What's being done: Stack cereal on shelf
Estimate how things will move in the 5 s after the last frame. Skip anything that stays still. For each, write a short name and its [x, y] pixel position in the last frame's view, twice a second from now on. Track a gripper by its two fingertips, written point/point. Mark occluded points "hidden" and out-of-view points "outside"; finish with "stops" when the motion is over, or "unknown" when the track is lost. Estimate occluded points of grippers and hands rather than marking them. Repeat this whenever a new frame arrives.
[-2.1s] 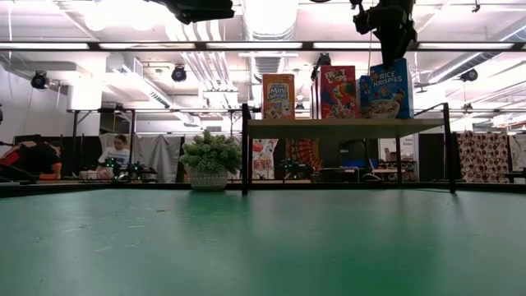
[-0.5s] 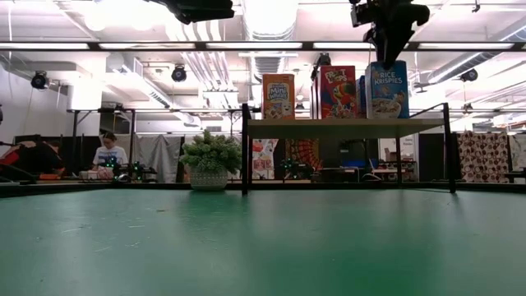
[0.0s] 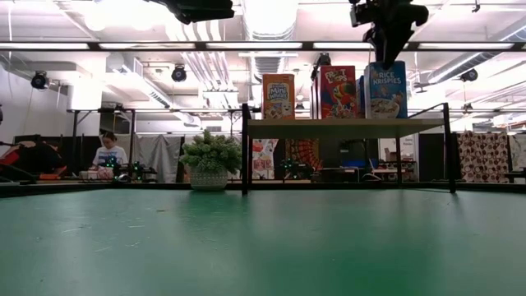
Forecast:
robot's left gripper: [231, 13]/[229, 6] [231, 13]/[229, 6] [231, 13]/[229, 6] [231, 13]/[229, 6] [231, 13]/[229, 6] [231, 14]/[229, 7] [231, 14]/[229, 7] [233, 14]/[228, 2] [231, 8]/outside [231, 6]/outside [232, 5]/outside
robot's right gripper: [385, 70]/[379, 72] [383, 69]/[376, 72] [369, 56]/[365, 60] [361, 66]/[361, 66] [363, 67]/[363, 67] [364, 68]/[364, 68] [361, 63]/[361, 63] [358, 3]/[358, 3] outside outside outside

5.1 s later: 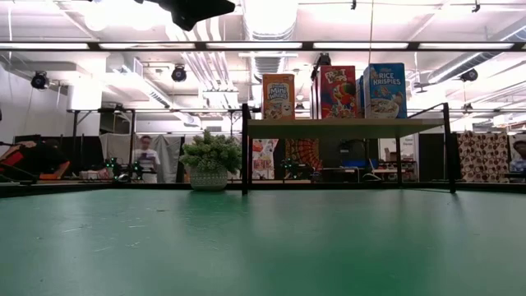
orange Mini Wheats box: hidden hidden hidden hidden [385, 64] [299, 80] [298, 81] [297, 83] [297, 80] [299, 57] [288, 51]
robot's left gripper: [231, 6]/outside [231, 6]/outside [231, 6]/outside [231, 6]/outside [233, 11]/outside [257, 32]/[250, 18] [280, 56]/[279, 44] [284, 69]/[282, 60] [284, 69]/[282, 63] [286, 53]/[285, 47] [268, 32]/[269, 28]
robot's right gripper: outside outside outside outside [388, 37]/[385, 47] [305, 57]/[304, 61] [305, 60]/[304, 63] [305, 60]/[304, 63] [304, 56]/[302, 61] [302, 22]/[301, 33] outside

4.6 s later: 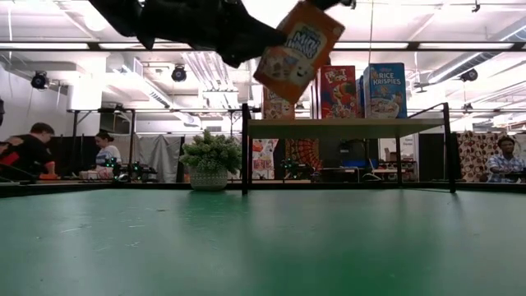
orange Mini Wheats box: [299, 52] [286, 51] [280, 61] [283, 80] [279, 86] [274, 88] [272, 88] [272, 88] [274, 89] [278, 90] [278, 90]
robot's left gripper: [283, 46]/[283, 40] [265, 32]/[266, 27] [267, 59]/[269, 56] [269, 77]/[272, 74] [268, 80]/[273, 75] [268, 81]/[272, 75] [257, 72]/[261, 67] [244, 65]/[247, 60] [249, 82]/[249, 82] [256, 89]/[256, 89] [255, 93]/[255, 93]
robot's right gripper: [307, 7]/[306, 19] outside outside outside outside outside outside outside outside outside/[324, 1] outside/[325, 7]

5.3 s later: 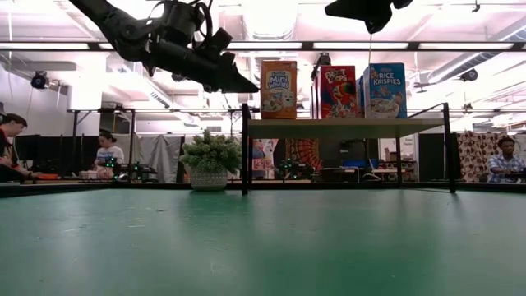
robot's left gripper: [257, 88]/[257, 88] [259, 88]/[259, 88] [254, 76]/[254, 76] [220, 21]/[220, 21] [158, 13]/[158, 13] [130, 9]/[130, 9] [110, 11]/[110, 11] [114, 31]/[114, 31] stops
robot's right gripper: outside/[325, 9] outside/[325, 9] [319, 28]/[319, 37] [312, 50]/[312, 51] [338, 48]/[338, 48] [377, 30]/[377, 30] [403, 25]/[403, 25] [422, 17]/[422, 17] [428, 13]/[427, 13] [413, 45]/[412, 45] [408, 71]/[408, 72]

